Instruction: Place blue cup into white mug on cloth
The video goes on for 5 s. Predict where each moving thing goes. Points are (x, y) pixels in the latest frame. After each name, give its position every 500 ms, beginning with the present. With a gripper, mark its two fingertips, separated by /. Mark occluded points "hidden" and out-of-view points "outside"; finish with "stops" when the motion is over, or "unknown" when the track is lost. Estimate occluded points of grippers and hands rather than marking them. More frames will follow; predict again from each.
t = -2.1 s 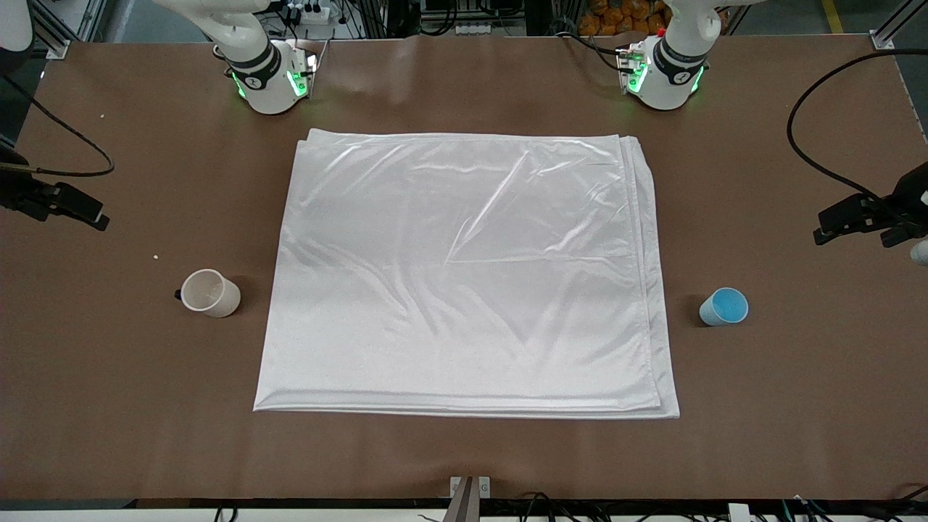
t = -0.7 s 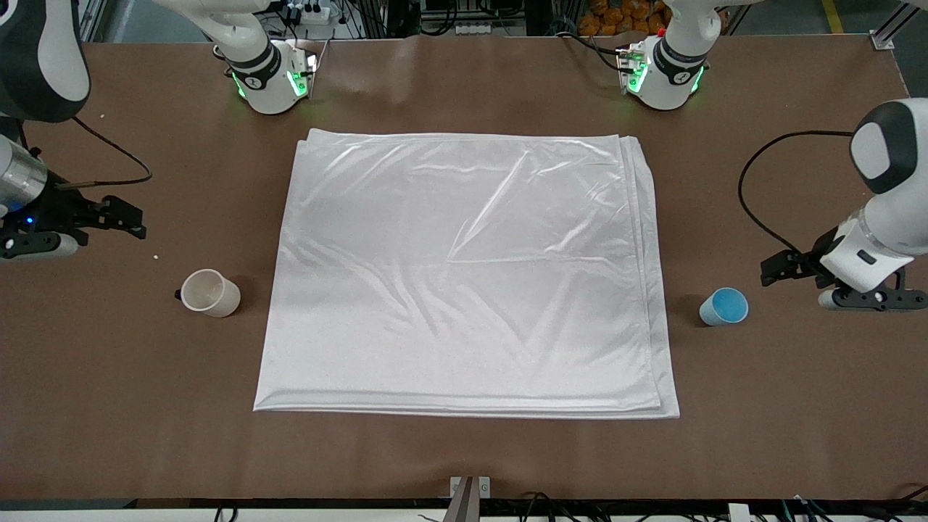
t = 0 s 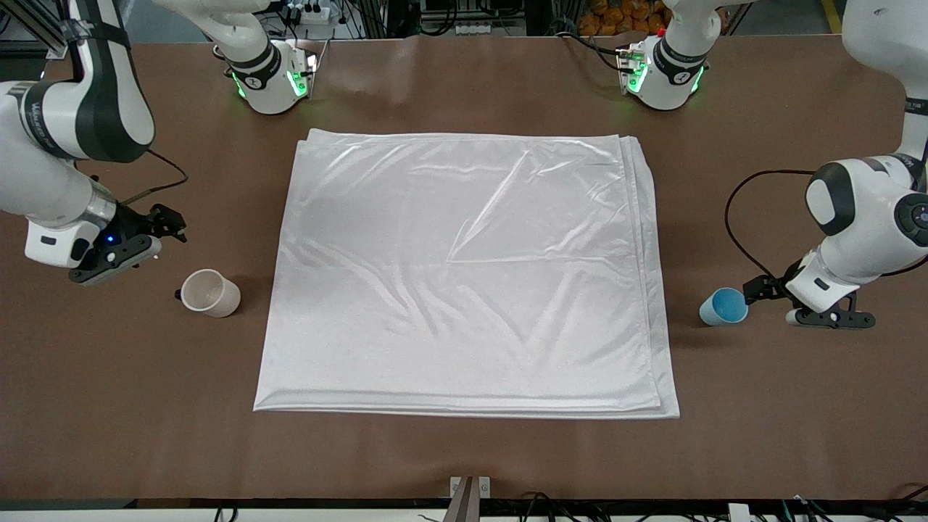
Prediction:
white mug: (210, 294) (210, 294) (210, 294) (210, 294) (210, 294) (210, 294) (210, 294) (210, 294) (210, 301) (237, 295) (307, 278)
blue cup: (724, 307) (724, 307) (724, 307) (724, 307) (728, 315) (735, 307) (740, 304) (749, 301) (753, 298) (755, 293) (746, 289)
robot's left gripper: (748, 301)/(792, 304) (730, 304)/(769, 307) (728, 306)/(746, 308) (737, 310)/(738, 310) (743, 319)/(745, 319) (751, 311)/(753, 311) (757, 310)/(759, 310) (768, 307)/(770, 307) (772, 306)/(774, 306) (775, 298)/(777, 298) (765, 296)/(767, 296)
robot's right gripper: (137, 262)/(181, 239) (153, 280)/(186, 246) (156, 302)/(178, 264) (163, 308)/(176, 269) (163, 316)/(173, 279) (177, 319)/(185, 282) (180, 320)/(187, 284) (185, 311)/(188, 294) (185, 312)/(186, 304) (207, 309)/(209, 301) (278, 289)/(280, 281)

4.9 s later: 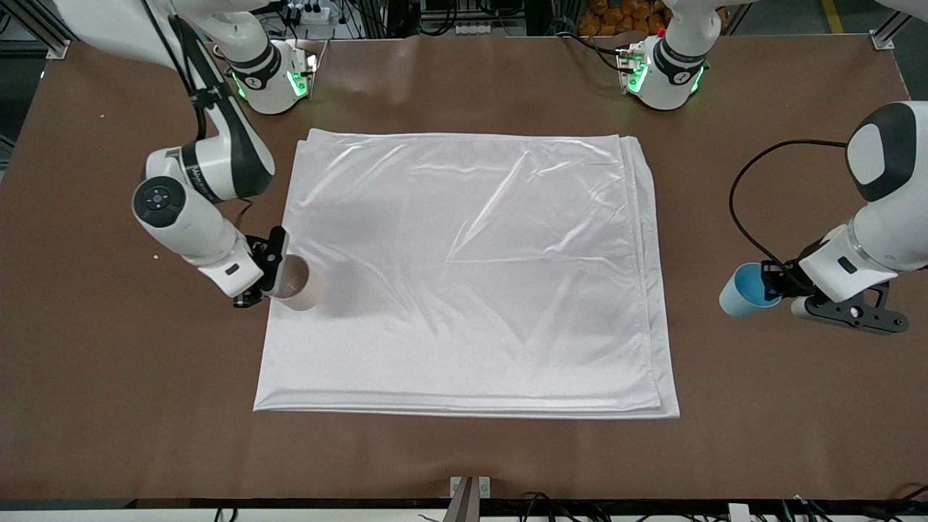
white mug: (293, 281) (361, 262) (413, 257) (435, 258) (441, 258) stops
blue cup: (748, 290) (735, 284) (712, 278) (681, 270) (663, 264) (649, 260) (635, 256) (586, 239) (527, 229) (475, 230) (447, 241)
robot's left gripper: (768, 296)/(770, 297) (755, 292)/(757, 292) (732, 284)/(734, 285) (699, 275)/(701, 276) (683, 271)/(685, 271) (682, 270)/(684, 270) (668, 266)/(671, 266) (602, 240)/(604, 241) (544, 230)/(545, 230) (489, 230)/(490, 230) (465, 235)/(467, 235)
robot's right gripper: (265, 295)/(267, 286) (331, 271)/(333, 263) (383, 265)/(385, 258) (405, 268)/(406, 260) (411, 266)/(412, 259) (413, 273)/(415, 258) (390, 289)/(398, 252) (314, 274)/(333, 233) (226, 240)/(260, 200) (125, 209)/(175, 172) (60, 200)/(124, 186)

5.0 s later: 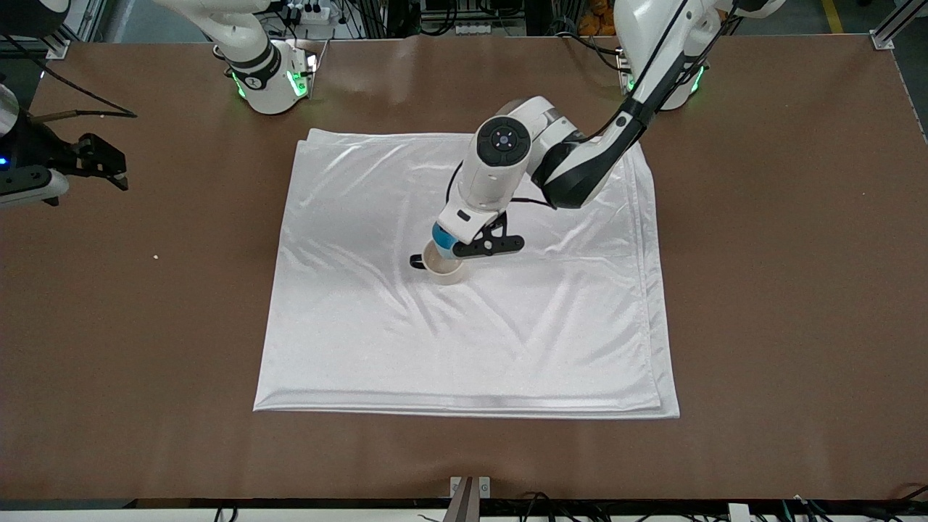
robot's left gripper: (465, 235)/(467, 235) (461, 245)/(462, 245) (454, 246)/(461, 245) (439, 254)/(475, 250) (494, 278)/(540, 268) (591, 287)/(642, 277) (701, 283)/(755, 273) (745, 272)/(801, 259) (768, 254)/(822, 243) (775, 249)/(830, 239) (781, 242)/(836, 233)
robot's right gripper: (60, 200)/(124, 186) (41, 190)/(104, 189) (40, 186)/(102, 186) (32, 189)/(93, 191) (36, 197)/(96, 199) (36, 202)/(96, 204) stops

